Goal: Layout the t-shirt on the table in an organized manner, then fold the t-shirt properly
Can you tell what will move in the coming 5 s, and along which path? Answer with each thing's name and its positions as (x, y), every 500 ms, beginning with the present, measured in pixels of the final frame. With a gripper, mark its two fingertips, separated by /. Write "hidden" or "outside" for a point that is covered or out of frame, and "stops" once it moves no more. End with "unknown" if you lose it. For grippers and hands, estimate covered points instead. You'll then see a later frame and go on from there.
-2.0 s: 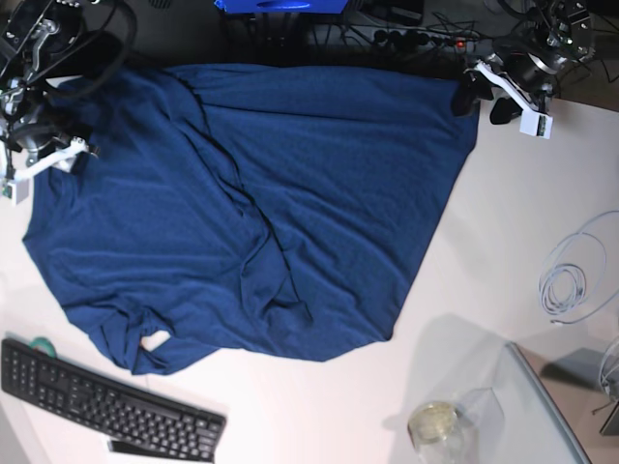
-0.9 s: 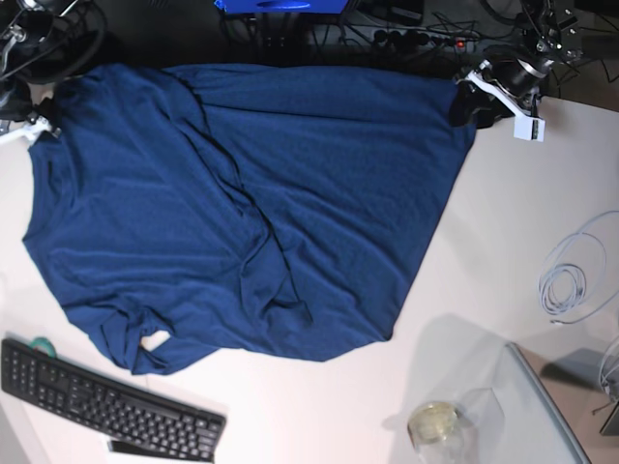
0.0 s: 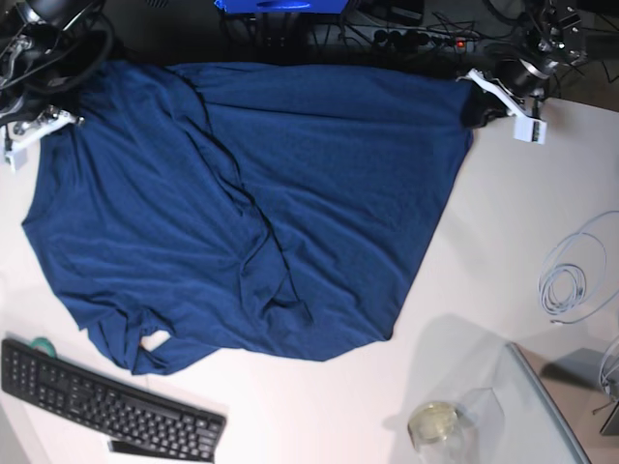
blue long-sleeve t-shirt: (242, 201) (244, 198) (240, 208) (233, 218) (232, 222) (232, 222) (232, 222) (232, 222) (226, 226) (207, 236) (204, 237)
robot's left gripper: (467, 123)/(466, 123) (513, 128)/(511, 128) (475, 140)/(473, 139) (446, 184)/(445, 184) (448, 186)/(446, 185) (448, 184)/(447, 184) (448, 178)/(446, 178) (449, 179)/(448, 179) (413, 236)/(411, 235) (392, 307)/(391, 306) (384, 325)/(382, 325)
robot's right gripper: (66, 128)/(65, 127) (54, 145)/(52, 145) (65, 182)/(63, 181) (67, 239)/(28, 230) (188, 274)/(143, 299) (266, 244)/(229, 274) (278, 239)/(253, 261) (264, 250)/(263, 251) (237, 240)/(236, 241) (295, 136)/(295, 137) (348, 99)/(348, 101)

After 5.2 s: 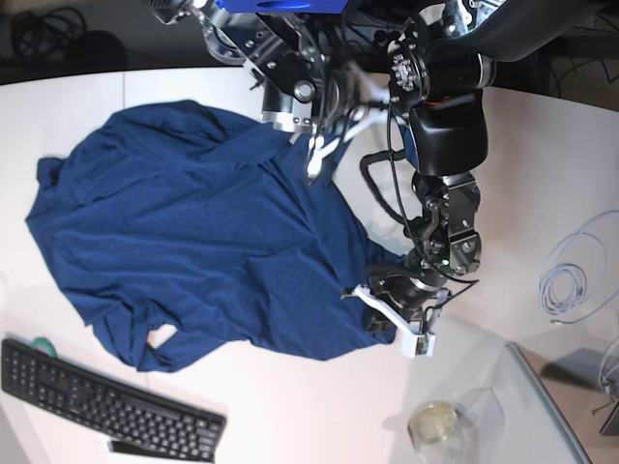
blue long-sleeve t-shirt: (205, 237) (207, 235) (207, 234) (209, 233) (214, 231) (219, 231) (222, 231) stops
robot's left gripper: (371, 326)/(370, 326) (375, 324)/(374, 324) (377, 323)/(375, 323) (379, 319)/(377, 319) (429, 273)/(427, 273) (458, 253)/(457, 253) (461, 236)/(460, 236) (480, 252)/(478, 252) (479, 226)/(478, 226) stops
robot's right gripper: (346, 106)/(346, 108) (300, 168)/(279, 200) (291, 157)/(289, 160) (327, 161)/(325, 164) (115, 206)/(70, 210) (86, 154)/(54, 139) (101, 166)/(78, 151) (53, 167)/(53, 167) (66, 136)/(65, 135) (75, 139)/(50, 123) (79, 158)/(58, 141)

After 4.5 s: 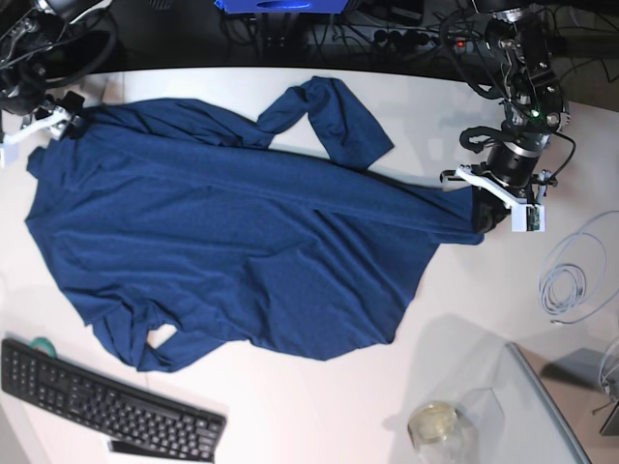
blue long-sleeve t-shirt: (224, 230) (224, 230) (223, 226) (231, 216) (245, 205) (222, 217) (111, 213) (70, 211) stops
robot's left gripper: (479, 228)/(478, 228) (479, 222)/(477, 222) (490, 222)/(488, 222) (523, 237)/(521, 237) (587, 217)/(586, 217) (606, 284)/(605, 285) (590, 294)/(590, 294) (341, 273)/(340, 273) (105, 218)/(90, 197) (281, 201)/(281, 201) (427, 209)/(427, 209)
robot's right gripper: (75, 139)/(50, 123) (79, 159)/(58, 142) (55, 140)/(54, 140) (3, 163)/(2, 162) (12, 141)/(11, 140) outside outside outside outside outside outside

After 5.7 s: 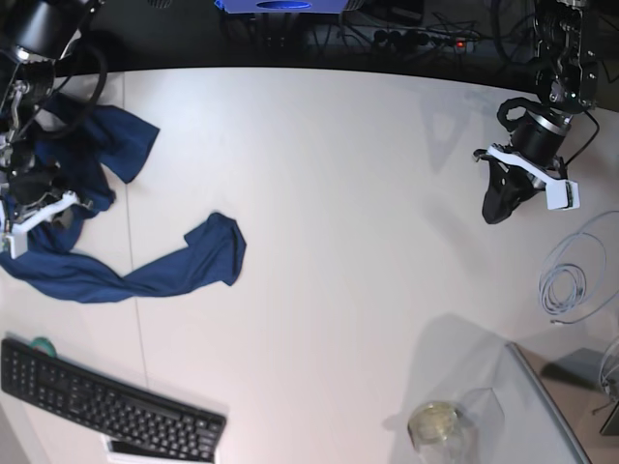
blue long-sleeve t-shirt: (72, 211) (92, 205) (138, 206) (168, 205) (173, 204) (174, 205) (174, 205) (173, 205) (207, 203) (240, 201) (231, 225)
robot's left gripper: (488, 218)/(488, 218) (494, 220)/(494, 220) (520, 218)/(520, 218) (446, 212)/(443, 212) (328, 194)/(296, 178) (340, 194)/(340, 194) (323, 210)/(301, 202) (272, 198)/(257, 192) (367, 242)/(363, 242) (438, 249)/(434, 248) (394, 352)/(391, 353)
robot's right gripper: (63, 232)/(62, 232) (84, 213)/(84, 213) (289, 226)/(288, 226) (174, 237)/(133, 242) (172, 184)/(130, 182) (69, 184)/(68, 184) (89, 183)/(49, 176) (116, 175)/(108, 173) (45, 184)/(44, 183) (52, 151)/(51, 151) (62, 314)/(60, 314)

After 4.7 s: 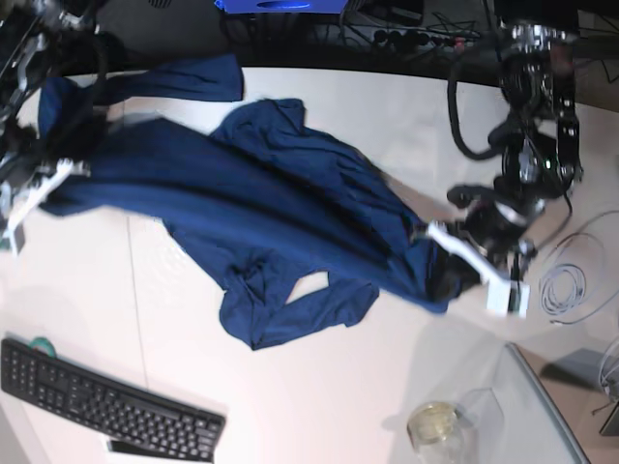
blue long-sleeve t-shirt: (247, 201) (221, 242) (222, 242) (222, 243) (222, 243) (226, 244) (234, 245) (216, 252) (199, 275) (201, 302) (203, 303)
robot's left gripper: (437, 291)/(434, 291) (363, 354)/(358, 355) (430, 294)/(367, 300) (340, 178)/(280, 170) (298, 179)/(268, 175) (324, 185)/(322, 185) (354, 199)/(352, 199) (468, 239)/(466, 239) outside outside (388, 460)/outside
robot's right gripper: (44, 199)/(42, 199) (82, 302)/(62, 297) (59, 241)/(24, 239) (58, 236)/(24, 231) (66, 247)/(35, 238) (95, 252)/(64, 247) (63, 225)/(60, 225) (7, 214)/(4, 215) (1, 364)/outside (36, 363)/(34, 363) (58, 374)/(15, 361)

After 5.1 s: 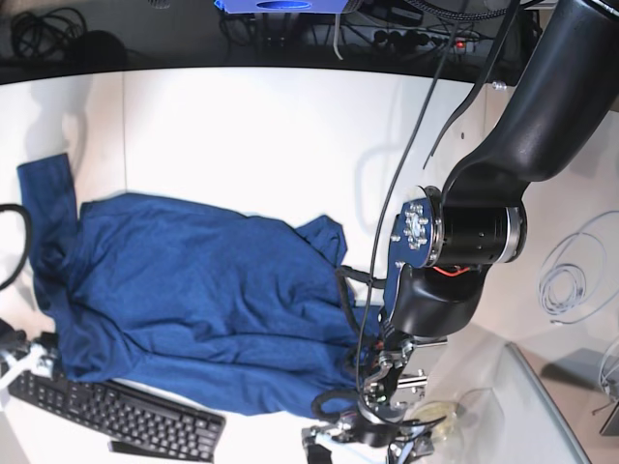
blue long-sleeve t-shirt: (203, 302) (208, 303) (208, 303) (214, 296) (222, 283) (222, 278) (222, 278) (224, 277) (231, 271) (246, 263) (266, 263)
robot's left gripper: outside (355, 338)/(295, 333) (300, 318)/(300, 318) (313, 277)/(312, 277) (361, 223)/(361, 223) (388, 203)/(388, 203) (406, 197)/(371, 192) (368, 192)/(367, 192) (415, 130)/(413, 130) (544, 124)/(542, 124) (579, 154)/(577, 155)
robot's right gripper: (55, 374)/(13, 364) (51, 286)/(51, 286) (67, 257)/(67, 257) (84, 233)/(84, 233) (87, 173)/(87, 173) (90, 179)/(90, 179) (86, 176)/(86, 176) (87, 176)/(87, 176) (111, 180)/(111, 180) (120, 174)/(120, 174) (128, 179)/(128, 179)

